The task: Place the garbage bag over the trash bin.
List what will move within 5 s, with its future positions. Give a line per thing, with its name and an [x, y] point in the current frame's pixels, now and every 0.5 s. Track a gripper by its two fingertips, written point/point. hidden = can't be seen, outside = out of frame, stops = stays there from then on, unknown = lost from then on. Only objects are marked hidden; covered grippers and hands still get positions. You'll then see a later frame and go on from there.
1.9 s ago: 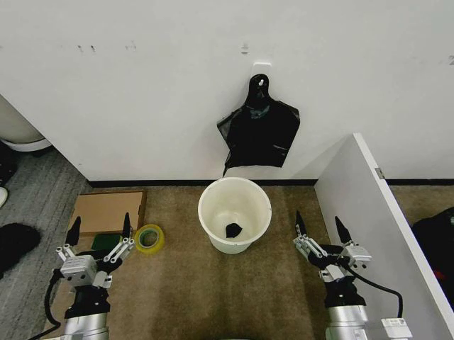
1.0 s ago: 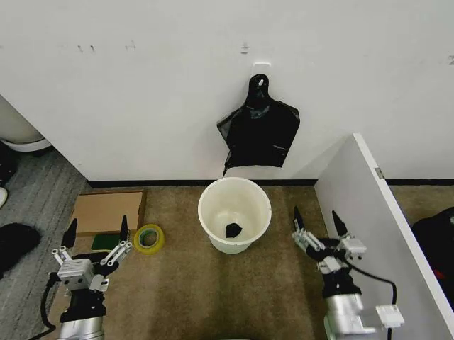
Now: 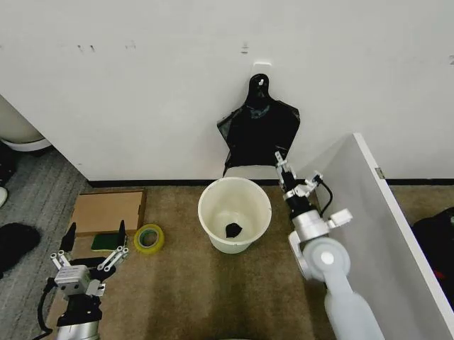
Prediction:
robot's left gripper: [78, 224]/[123, 222] [72, 221]/[118, 220] [57, 213]/[105, 211] [51, 210]/[100, 208] [46, 210]/[98, 208] [44, 212]/[96, 209] [44, 211]/[96, 208] [44, 210]/[96, 207] [46, 210]/[97, 207] [54, 209]/[103, 206] [55, 208]/[104, 205]
robot's right gripper: [275, 163]/[272, 149] [259, 142]/[261, 129] [260, 124]/[266, 112] [260, 124]/[267, 113] [265, 118]/[273, 108] [265, 115]/[272, 107] [264, 110]/[269, 104] [267, 108]/[267, 107] [256, 113]/[256, 113] [255, 126]/[255, 126] [256, 147]/[256, 147]

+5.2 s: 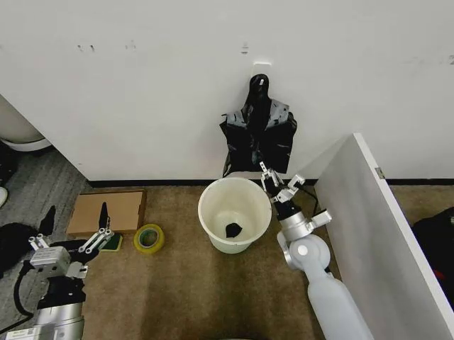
black garbage bag: [258, 139] [259, 143] [259, 147] [259, 152] [261, 158] [260, 163] [262, 166] [264, 168] [259, 162] [257, 160] [255, 160]
robot's left gripper: [56, 208]/[104, 204] [59, 208]/[106, 204] [59, 208]/[106, 204] [60, 208]/[106, 204] [60, 208]/[106, 204] [59, 209]/[105, 205] [58, 209]/[105, 205] [58, 210]/[104, 205] [65, 203]/[111, 200] [116, 175]/[156, 184] [161, 164]/[195, 185]
robot's right gripper: [257, 155]/[257, 155] [258, 171]/[258, 171] [259, 188]/[259, 188] [260, 204]/[260, 204] [261, 223]/[261, 224] [261, 239]/[260, 239] [262, 247]/[262, 247] [262, 252]/[262, 252] [260, 225]/[260, 226] [258, 209]/[258, 209] [236, 216]/[236, 216]

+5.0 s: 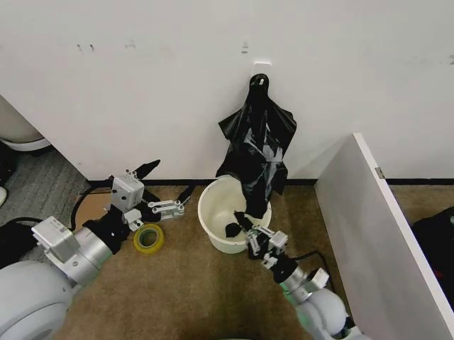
robot's left gripper: [161, 164]/[195, 185] [155, 169]/[191, 187] [180, 159]/[213, 172] [271, 144]/[304, 166] [251, 157]/[282, 179] [239, 165]/[267, 183] [248, 159]/[275, 179] [254, 162]/[279, 182] [252, 168]/[267, 179] [255, 169]/[255, 169] [237, 167]/[237, 167]
robot's right gripper: [236, 216]/[236, 216] [229, 213]/[229, 213] [234, 211]/[234, 211] [256, 211]/[256, 211] [259, 211]/[259, 211] [260, 211]/[260, 211] [262, 210]/[261, 210] [263, 210]/[263, 210] [263, 209]/[263, 209] [262, 209]/[262, 209] [265, 212]/[259, 216]

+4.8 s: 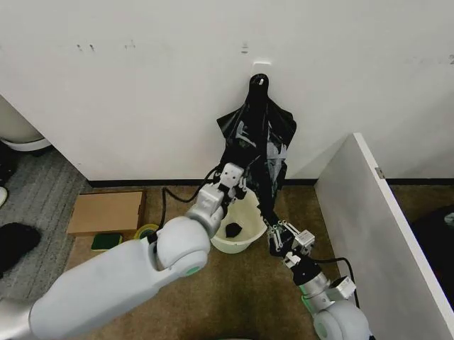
black garbage bag: [257, 159] [250, 159] [245, 161] [243, 161] [242, 161] [240, 165] [237, 170] [237, 172] [243, 174] [236, 181] [227, 179]
robot's left gripper: [245, 166]/[246, 166] [227, 169]/[227, 169] [219, 170]/[220, 170] [216, 170]/[216, 170] [210, 171]/[210, 171] [204, 172]/[205, 172] [196, 178]/[196, 178] [201, 194]/[201, 194] [203, 178]/[203, 179] [198, 188]/[198, 188] [185, 169]/[185, 169]
robot's right gripper: [262, 209]/[261, 210] [282, 209]/[267, 219] [288, 195]/[263, 208] [268, 182]/[245, 193] [261, 174]/[243, 178] [256, 172]/[252, 173] [261, 180]/[261, 180] [261, 193]/[261, 193] [274, 163]/[274, 164] [265, 169]/[265, 169] [254, 171]/[254, 171]

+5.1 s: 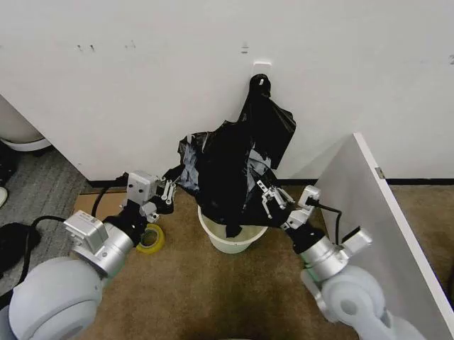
black garbage bag: [226, 178] [227, 189] [229, 200] [230, 209] [229, 213] [229, 217] [229, 221] [229, 225] [225, 228] stops
robot's left gripper: [184, 169]/[184, 169] [193, 195]/[194, 195] [183, 210]/[183, 210] [191, 214]/[191, 214] [200, 212]/[200, 212] [187, 224]/[187, 224] [181, 232]/[181, 232] [180, 242]/[181, 242] [177, 245]/[177, 245] [174, 244]/[174, 244] [174, 247]/[174, 247]
robot's right gripper: [253, 172]/[253, 172] [249, 201]/[249, 201] [252, 213]/[252, 213] [257, 214]/[257, 214] [264, 212]/[264, 212] [266, 235]/[266, 235] [265, 242]/[265, 242] [265, 246]/[265, 246] [262, 245]/[261, 245] stops

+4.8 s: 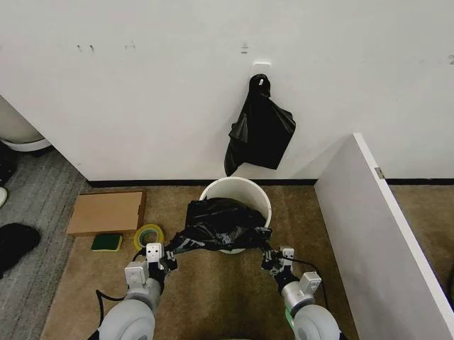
robot's left gripper: [173, 245]/[173, 245] [175, 250]/[175, 250] [170, 247]/[180, 247] [165, 263]/[193, 262] [157, 261]/[189, 258] [150, 257]/[183, 254] [145, 239]/[180, 236] [145, 240]/[181, 236] [149, 243]/[184, 239] [141, 244]/[178, 241] [131, 241]/[170, 238]
robot's right gripper: [260, 242]/[260, 242] [259, 243]/[259, 243] [264, 244]/[256, 245] [270, 248]/[250, 253] [270, 249]/[247, 258] [270, 247]/[251, 262] [291, 210]/[270, 223] [278, 180]/[259, 192] [265, 162]/[247, 175] [257, 174]/[243, 190] [248, 172]/[236, 190]

